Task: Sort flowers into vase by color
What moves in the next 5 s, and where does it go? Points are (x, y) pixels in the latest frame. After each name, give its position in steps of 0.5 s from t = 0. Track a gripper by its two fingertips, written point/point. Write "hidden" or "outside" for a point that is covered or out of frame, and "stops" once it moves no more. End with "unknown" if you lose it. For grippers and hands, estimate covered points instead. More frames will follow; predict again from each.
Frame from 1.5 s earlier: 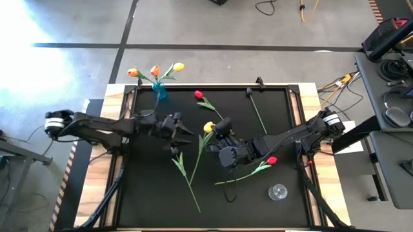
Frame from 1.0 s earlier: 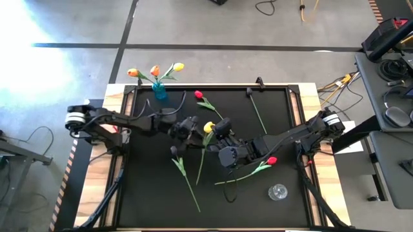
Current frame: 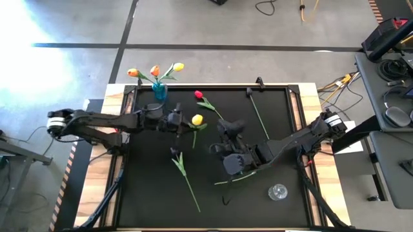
yellow tulip: (197, 127) (172, 96) (147, 66) (141, 51) (148, 47) (150, 50) (151, 54) (151, 58) (152, 62) (151, 66) (151, 69)
left gripper: (197, 128)/(196, 130) (173, 98)/(173, 100) (149, 67)/(150, 69) (143, 52)/(144, 55) (148, 48)/(149, 51) (150, 50)/(151, 53) (151, 54)/(152, 57) (152, 58)/(153, 60) (152, 62)/(153, 64) (151, 63)/(152, 66) (149, 64)/(150, 66)
right gripper: (210, 147)/(218, 129) (217, 145)/(225, 128) (224, 144)/(231, 127) stops

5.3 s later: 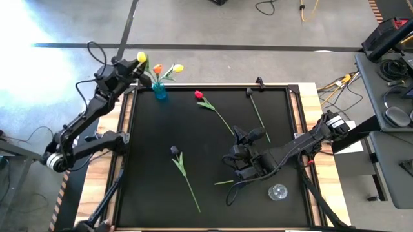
yellow tulip: (148, 68) (150, 72) (149, 77) stops
blue glass vase: (159, 91) (165, 91) stops
left gripper: (145, 62)/(146, 64) (146, 60)/(151, 65) (143, 57)/(152, 63) (142, 65)/(150, 72) (141, 74)/(147, 82) (142, 88)/(146, 96) (154, 111)/(154, 114) (158, 117)/(158, 119) stops
right gripper: (227, 143)/(234, 126) (227, 143)/(234, 126) (227, 143)/(234, 126) (226, 145)/(233, 128) (225, 146)/(232, 130) (225, 147)/(231, 131) (229, 142)/(234, 123) (243, 120)/(244, 105) (248, 112)/(248, 101) (250, 108)/(251, 102) (252, 104)/(254, 102)

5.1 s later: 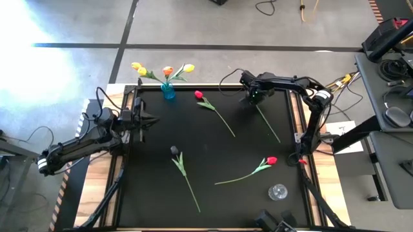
black tulip without leaves: (261, 114) (254, 116) (253, 135) (256, 152) (259, 170) (260, 177) (261, 178) (262, 180) (264, 181) (266, 181) (267, 180)
right gripper: (252, 103)/(255, 102) (248, 106)/(251, 105) (249, 131)/(251, 129) (253, 150)/(254, 148) (256, 168)/(257, 166) (257, 175)/(259, 173) (259, 177)/(260, 175) (261, 179)/(262, 177) (263, 180)/(264, 178) (264, 180)/(266, 178) (265, 179)/(267, 176)

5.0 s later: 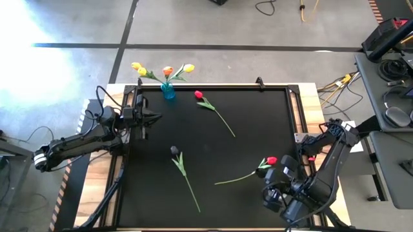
black tulip without leaves: (267, 180) (272, 181) (272, 180) (274, 180) (274, 181) (275, 182) stops
left gripper: (163, 115)/(163, 117) (163, 115)/(163, 117) (164, 115)/(164, 117) (165, 115)/(165, 117) (165, 115)/(165, 117) (165, 115)/(165, 117) (165, 115)/(165, 117) (165, 115)/(165, 117) (170, 114)/(170, 116) (172, 113)/(172, 114) (173, 113)/(173, 115)
right gripper: (265, 179)/(267, 176) (268, 180)/(274, 173) (265, 180)/(275, 171) (265, 182)/(276, 169) (257, 171)/(266, 158) (243, 153)/(248, 140) (229, 135)/(231, 122) (216, 121)/(219, 110) (206, 114)/(215, 104) (203, 109)/(214, 101) (207, 105)/(211, 102)

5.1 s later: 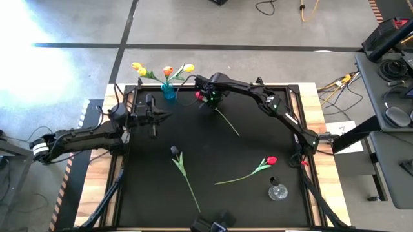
red tulip: (214, 108) (222, 112) (231, 116) (240, 134) (243, 143) (243, 142) (243, 141) (245, 134) (243, 136) (252, 143) (272, 148)
left gripper: (174, 113)/(174, 115) (180, 117)/(179, 119) (186, 122)/(185, 124) (209, 134)/(205, 138) (234, 141)/(228, 147) (245, 139)/(241, 146) (247, 141)/(245, 144) (248, 136)/(247, 139) (244, 136)/(243, 139) (254, 146)/(253, 149) (273, 152)/(271, 154)
right gripper: (208, 104)/(210, 102) (220, 111)/(222, 109) (232, 119)/(234, 116) (242, 136)/(244, 134) (246, 146)/(247, 143) (245, 146)/(247, 143) (246, 145)/(248, 141) (253, 142)/(253, 134) (260, 118)/(261, 116) (266, 113)/(267, 111) (274, 107)/(275, 105)

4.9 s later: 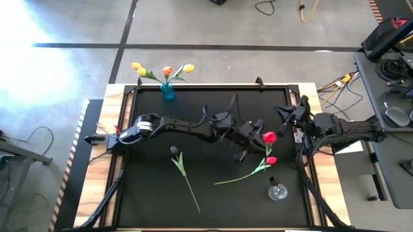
red tulip: (268, 146) (284, 156) (289, 164) (289, 171) (287, 173) (287, 175) (281, 177) (278, 179) (273, 178) (266, 177) (262, 176)
left gripper: (270, 150)/(268, 153) (285, 158)/(283, 160) (289, 166)/(288, 169) (289, 174)/(287, 176) (288, 176)/(286, 178) (287, 177)/(286, 179) (284, 179)/(283, 181) (282, 180)/(280, 182) (285, 176)/(276, 186) (285, 173)/(273, 187) (282, 174)/(272, 185)

